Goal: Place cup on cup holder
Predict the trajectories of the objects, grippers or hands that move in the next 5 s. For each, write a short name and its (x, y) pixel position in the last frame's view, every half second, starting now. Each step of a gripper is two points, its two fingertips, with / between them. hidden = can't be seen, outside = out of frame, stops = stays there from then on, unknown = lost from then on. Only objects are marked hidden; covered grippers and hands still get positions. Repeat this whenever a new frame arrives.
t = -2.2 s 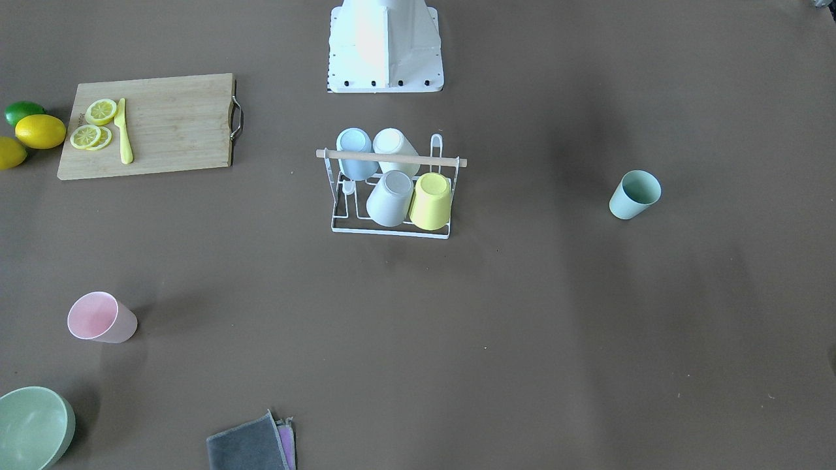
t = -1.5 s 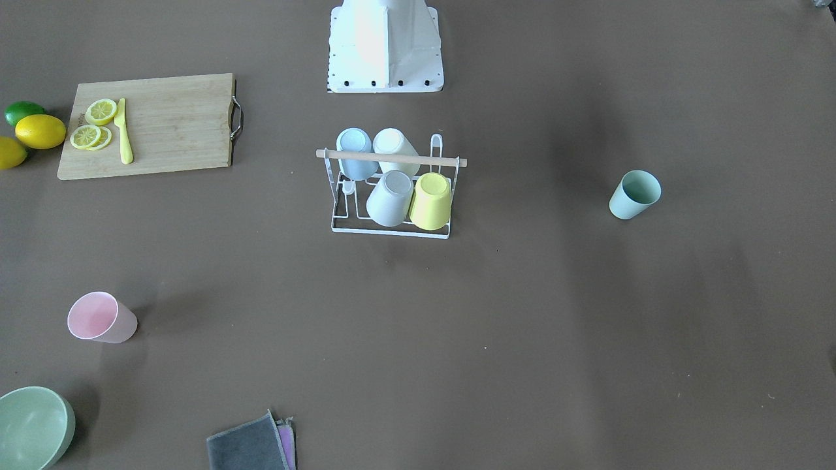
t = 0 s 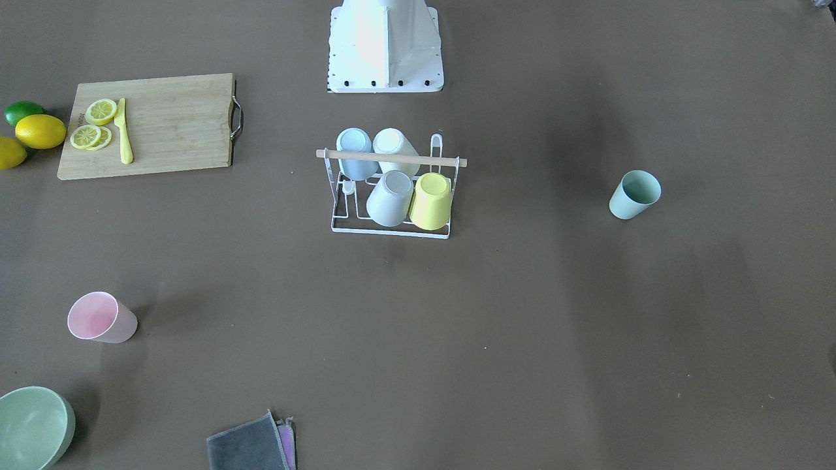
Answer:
robot's left gripper: outside outside outside outside outside/(803, 166) (775, 213)/(721, 209) (684, 212)/(634, 202) (668, 219)/(622, 203) (665, 227)/(621, 209) (666, 225)/(621, 206) (658, 221)/(614, 202)
robot's right gripper: outside outside outside outside outside outside (18, 321)/outside (103, 339)/(37, 358) (130, 343)/(68, 366) (139, 356)/(80, 383) (157, 348)/(102, 375)

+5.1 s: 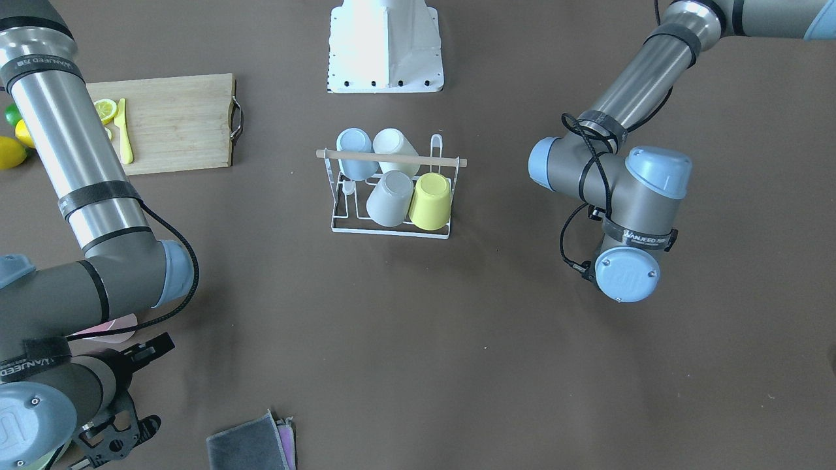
robot's left gripper: (656, 221)/(612, 202) (650, 221)/(608, 200) (654, 211)/(614, 189) (655, 206)/(615, 184) (655, 204)/(616, 183) (660, 207)/(622, 184) (663, 206)/(624, 182) (663, 200)/(624, 177) (664, 196)/(627, 173) (665, 193)/(631, 172) (665, 191)/(634, 172)
robot's right gripper: (159, 345)/(104, 373) (160, 333)/(108, 364) (164, 324)/(115, 357) (155, 319)/(107, 353) (156, 313)/(109, 347) (156, 312)/(110, 347) (150, 310)/(105, 345) (140, 308)/(97, 345) (138, 304)/(95, 341) stops

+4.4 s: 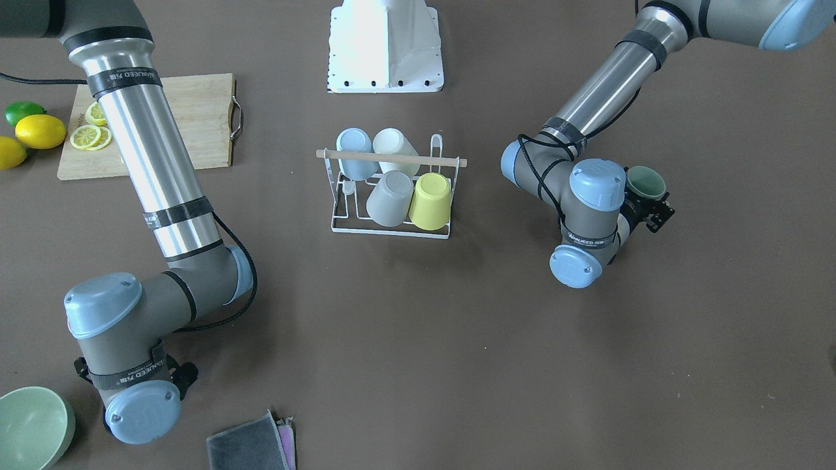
mint green cup: (639, 191) (641, 189) (643, 188) hidden hidden hidden (579, 151) (540, 122) (501, 94) (479, 93) (456, 93)
pink cup: hidden hidden (104, 321) hidden hidden hidden (103, 324) (147, 315) (191, 307) (236, 280) (281, 254)
robot's left gripper: (665, 194)/(630, 172) (666, 192)/(633, 171) (665, 189)/(638, 172) (689, 202)/(659, 185) (665, 230)/(634, 214) (627, 198)/(597, 182) (581, 168)/(552, 145) (543, 144)/(513, 121) (498, 119)/(468, 101) (475, 103)/(446, 88) (456, 109)/(426, 92)
robot's right gripper: (139, 302)/(96, 338) (140, 299)/(97, 335) (135, 300)/(97, 333) (124, 304)/(92, 333) (121, 324)/(83, 359) (112, 328)/(65, 367) (136, 323)/(89, 358) (189, 311)/(146, 342) (231, 299)/(191, 332) (271, 284)/(234, 318) (306, 258)/(272, 294)

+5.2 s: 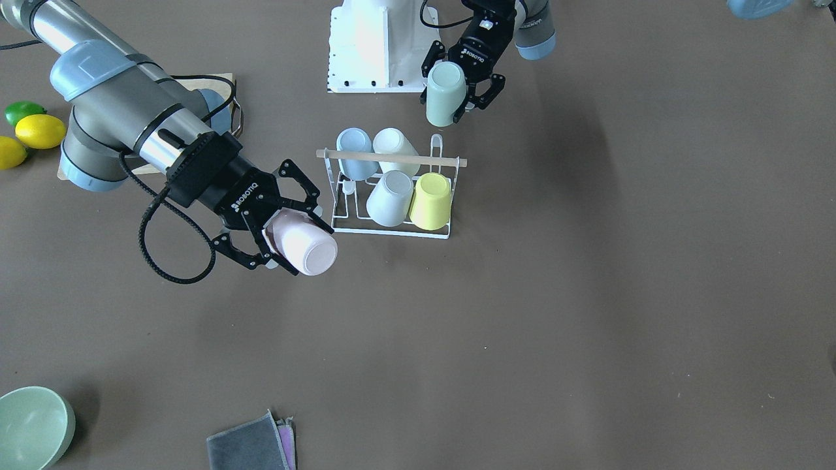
mint green cup: (445, 93) (449, 109) (447, 120) (442, 127) (440, 131) (440, 135) (439, 140) (438, 145) stops
pink cup: (302, 242) (304, 215) (316, 199) (335, 188) (344, 176) (349, 168) (352, 171) stops
robot's left gripper: (453, 119)/(423, 103) (460, 136)/(429, 121) (455, 147)/(424, 133) (450, 155)/(419, 141) (450, 157)/(419, 143) (452, 159)/(418, 143) (458, 160)/(415, 139) (459, 150)/(415, 128) (481, 126)/(439, 101) (503, 121)/(462, 93) (563, 176)/(521, 147)
robot's right gripper: (329, 240)/(297, 276) (325, 201)/(302, 239) (336, 191)/(317, 231) (358, 180)/(341, 221) (366, 152)/(357, 194) (370, 157)/(362, 198) (378, 170)/(369, 210) (381, 166)/(373, 205) (374, 158)/(367, 197) stops

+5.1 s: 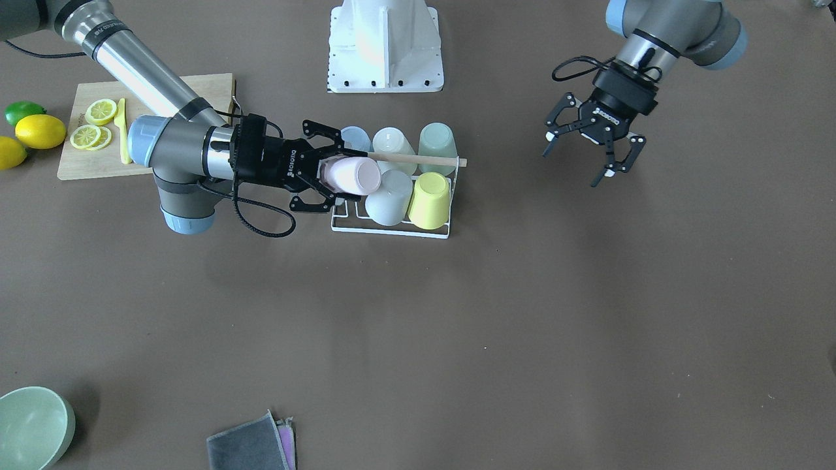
pink cup: (351, 175) (350, 183) (349, 191) stops
robot's left gripper: (586, 184)/(543, 156) (744, 188)/(695, 176) outside/(825, 138) outside outside outside outside outside stops
robot's right gripper: (369, 160)/(363, 199) (369, 160)/(362, 198) (364, 155)/(357, 201) (356, 153)/(347, 208) (336, 199)/(313, 258) (314, 264)/(268, 318) (259, 273)/(202, 306) (180, 260)/(118, 272) (63, 257)/outside outside outside

